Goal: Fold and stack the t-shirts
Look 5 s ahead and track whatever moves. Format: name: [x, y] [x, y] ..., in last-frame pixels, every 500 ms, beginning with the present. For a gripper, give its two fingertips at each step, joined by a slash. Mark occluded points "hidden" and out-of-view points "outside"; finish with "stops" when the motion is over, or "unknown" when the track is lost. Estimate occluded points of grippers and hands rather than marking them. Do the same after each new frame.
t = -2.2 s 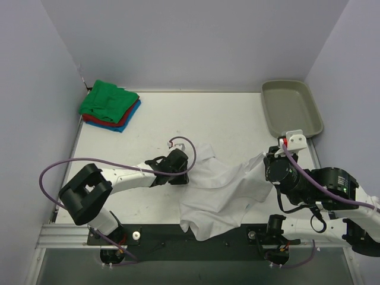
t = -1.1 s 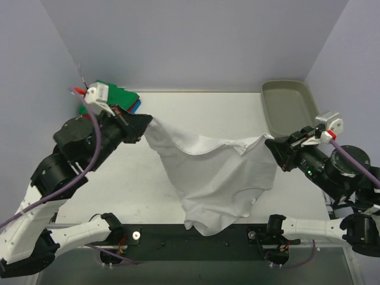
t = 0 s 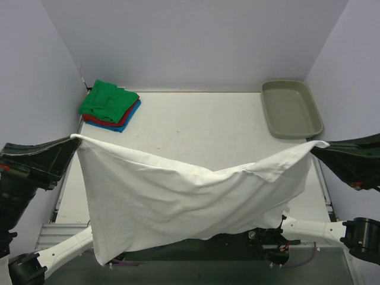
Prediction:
white t-shirt: [185, 198] [200, 199] [201, 192] [198, 168] [196, 160] [194, 156] [194, 156] [194, 156] [194, 156] [194, 156] [191, 154]
robot's left gripper: [83, 132]/[83, 132] [135, 150]/[135, 150] [140, 143]/[140, 143] [135, 117]/[135, 117] [138, 117]/[138, 117] [132, 114]/[142, 101] [135, 98]/[148, 85] [166, 149]/[181, 141] [193, 153]/[206, 148] stops
robot's right gripper: [305, 142]/[305, 141] [256, 135]/[256, 135] [247, 131]/[247, 131] [241, 103]/[241, 103] [229, 103]/[229, 103] [217, 94]/[232, 98] [218, 103]/[237, 106] [218, 153]/[238, 155] [215, 172]/[233, 175] [214, 176]/[232, 179] [210, 172]/[228, 176]

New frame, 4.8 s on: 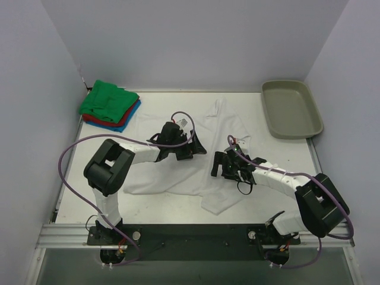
white t-shirt: [194, 156] [185, 150] [180, 151] [176, 152] [174, 152] [174, 152] [174, 152] [189, 161] [195, 164] stops
robot's left gripper: [193, 156]/[206, 151] [178, 147]/[192, 140] [157, 138]/[170, 129] [142, 132]/[155, 122] [163, 121]/[179, 116] [153, 141]/[169, 136] [155, 144]/[170, 139] [158, 150]/[173, 146] [145, 159]/[164, 156] [135, 184]/[155, 180] [135, 187]/[155, 181]
robot's right gripper: [212, 174]/[230, 178] [208, 171]/[225, 174] [213, 189]/[232, 192] [225, 194]/[245, 197] [213, 182]/[232, 183] [195, 183]/[213, 182] [196, 182]/[214, 183] [223, 196]/[243, 199] [221, 186]/[242, 188] [216, 192]/[236, 191] [214, 212]/[233, 209]

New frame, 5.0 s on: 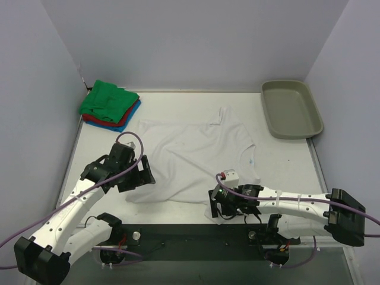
white t-shirt: [195, 164] [195, 163] [192, 157] [192, 157] [192, 157] [192, 157] [192, 157] [193, 157] [195, 161] stops
robot's left gripper: [135, 187]/[155, 181] [137, 185]/[156, 179] [139, 184]/[158, 178] [141, 183]/[159, 177] [142, 181]/[161, 175] [142, 182]/[160, 176] [142, 182]/[161, 176] [142, 182]/[161, 176] [145, 180]/[163, 175] [146, 183]/[164, 178] [143, 183]/[162, 178]
robot's right gripper: [214, 212]/[233, 209] [217, 201]/[217, 201] [209, 170]/[229, 167] [210, 188]/[230, 183] [215, 187]/[223, 185] [211, 180]/[216, 179] [213, 181]/[215, 180] [219, 178]/[219, 178] [234, 192]/[255, 188] [222, 206]/[244, 200] [208, 220]/[222, 216]

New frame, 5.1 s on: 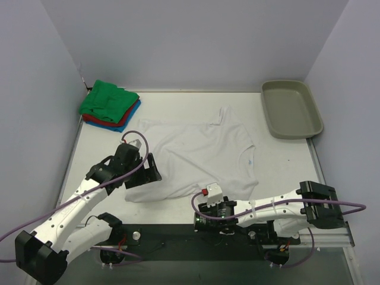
robot's left gripper: [142, 183]/[161, 177] [141, 183]/[160, 178] [137, 185]/[156, 179] [130, 195]/[149, 187] [126, 203]/[143, 193] [124, 194]/[138, 186] [128, 197]/[137, 191] [127, 196]/[135, 191] [123, 196]/[131, 190] [128, 200]/[132, 197] [131, 197]/[131, 197]
robot's right gripper: [210, 221]/[222, 217] [215, 224]/[218, 223] [217, 224]/[217, 224] [228, 227]/[228, 227] [236, 226]/[236, 226] [238, 226]/[239, 226] stops

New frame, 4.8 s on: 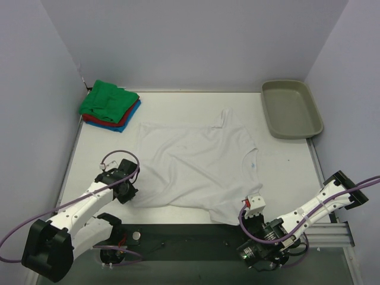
white t-shirt: [197, 167] [198, 168] [194, 170] [192, 173] [192, 174] [191, 174] [189, 173] [186, 171] [187, 170] [188, 168] [189, 167]
robot's left gripper: [131, 197]/[131, 197] [131, 195]/[131, 195] [124, 194]/[124, 194] [113, 201]/[128, 187] [128, 192]/[144, 180] [148, 183]/[165, 174] [145, 180]/[162, 172] [137, 178]/[155, 171] [131, 187]/[149, 182] [124, 211]/[138, 201] [124, 213]/[136, 204]
robot's right gripper: [241, 226]/[241, 226] [241, 226]/[241, 226] [243, 227]/[243, 227] [247, 228]/[247, 228] [245, 222]/[246, 222] [232, 218]/[232, 218] [211, 217]/[211, 217] [199, 193]/[199, 193] [231, 183]/[231, 183] [238, 181]/[238, 181] [241, 182]/[241, 182]

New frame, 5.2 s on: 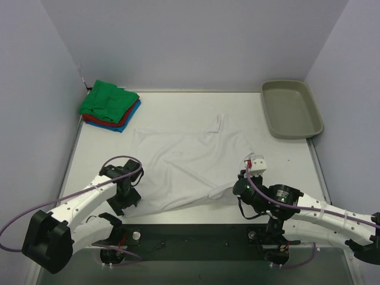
white t-shirt: [189, 167] [190, 167] [190, 170] [189, 173] [189, 175] [189, 177] [190, 174] [192, 168] [194, 153] stops
robot's left gripper: [122, 214]/[135, 205] [127, 207]/[140, 200] [131, 196]/[144, 187] [133, 189]/[146, 181] [143, 160]/[158, 152] [153, 155]/[167, 148] [149, 145]/[162, 137] [150, 139]/[163, 132] [152, 121]/[164, 114] [147, 110]/[163, 100] [123, 166]/[139, 157]
robot's right gripper: [240, 183]/[240, 183] [240, 184]/[240, 184] [234, 211]/[234, 211] [199, 223]/[210, 216] [217, 168]/[241, 167] [216, 157]/[237, 157] [218, 153]/[237, 155] [216, 143]/[234, 145] [222, 129]/[240, 131] [225, 116]/[246, 116] [226, 159]/[248, 158]

